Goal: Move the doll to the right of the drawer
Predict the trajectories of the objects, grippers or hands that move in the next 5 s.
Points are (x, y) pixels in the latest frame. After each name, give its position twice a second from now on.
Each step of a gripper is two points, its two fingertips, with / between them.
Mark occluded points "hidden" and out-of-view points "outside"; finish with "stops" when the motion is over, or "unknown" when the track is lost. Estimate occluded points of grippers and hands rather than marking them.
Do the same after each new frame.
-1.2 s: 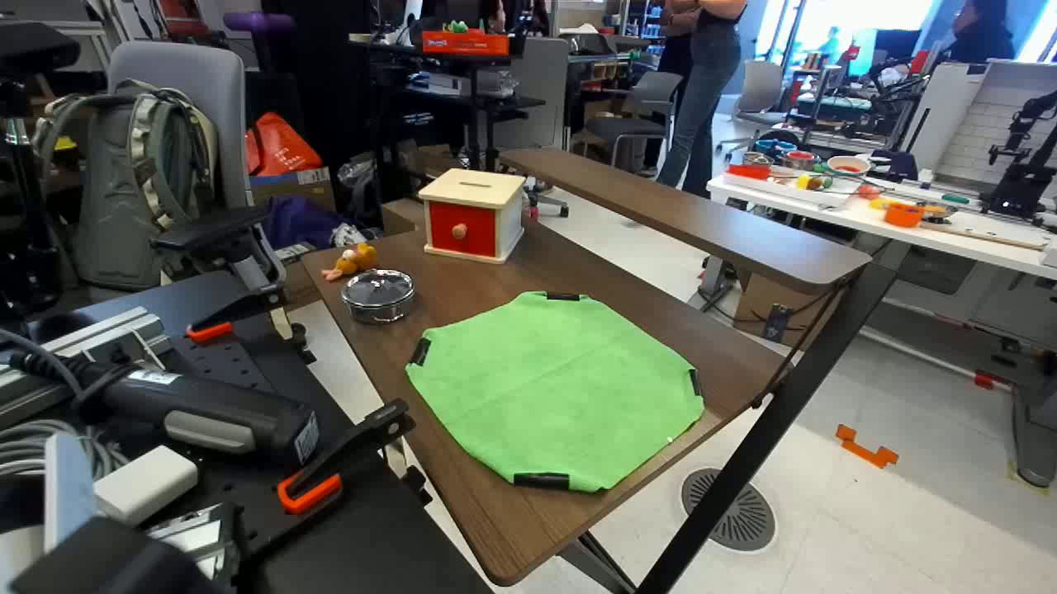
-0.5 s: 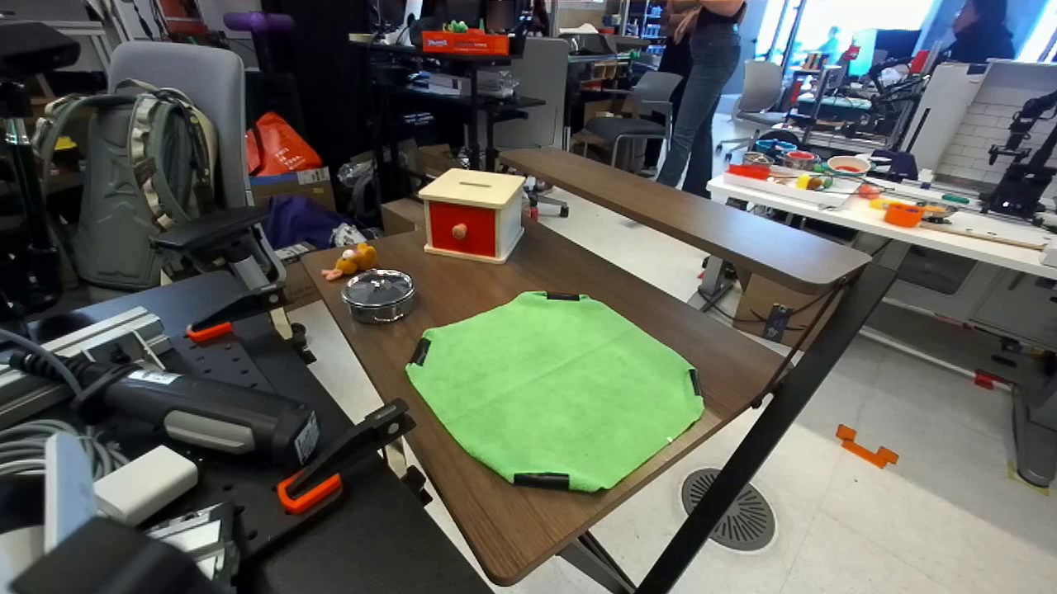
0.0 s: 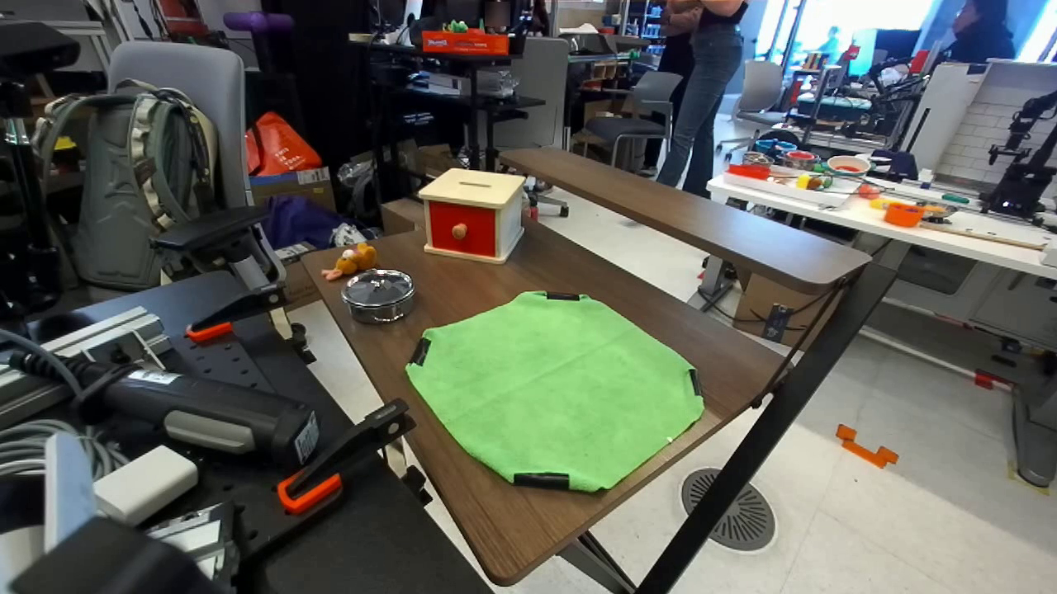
small brown plush doll: (352, 261) (352, 261) (352, 261) (352, 261) (352, 261) (352, 260) (359, 249) (379, 214) (416, 175) (481, 176) (527, 208)
gripper: outside (269, 106)/(265, 91) (315, 180)/(309, 162) (337, 225)/(330, 207) (351, 251)/(342, 234) (357, 265)/(352, 254) (365, 262)/(364, 258) (385, 221)/(383, 218) (421, 180)/(421, 177) (488, 188)/(488, 184) (536, 221)/(537, 217)

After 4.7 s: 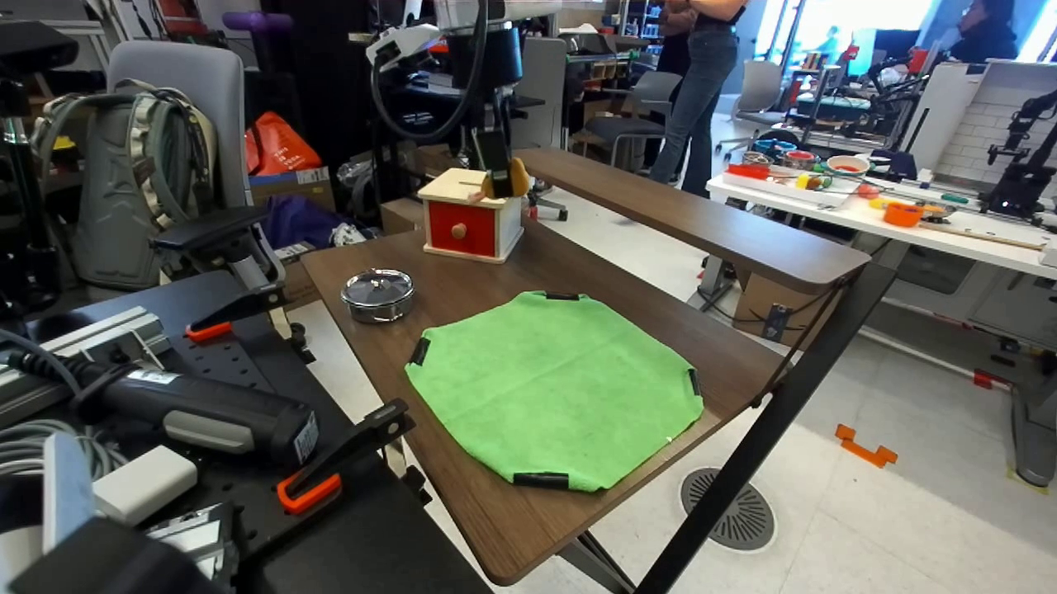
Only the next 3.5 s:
small brown plush doll: (502, 182) (539, 222) (555, 238) (568, 252) (571, 263) (573, 274) stops
gripper: (506, 195)/(507, 192) (541, 234)/(543, 230) (560, 247)/(561, 242) (572, 262)/(573, 257) (572, 277)/(574, 270) (563, 278)/(570, 257) (555, 256)/(564, 230) (543, 183)/(550, 158)

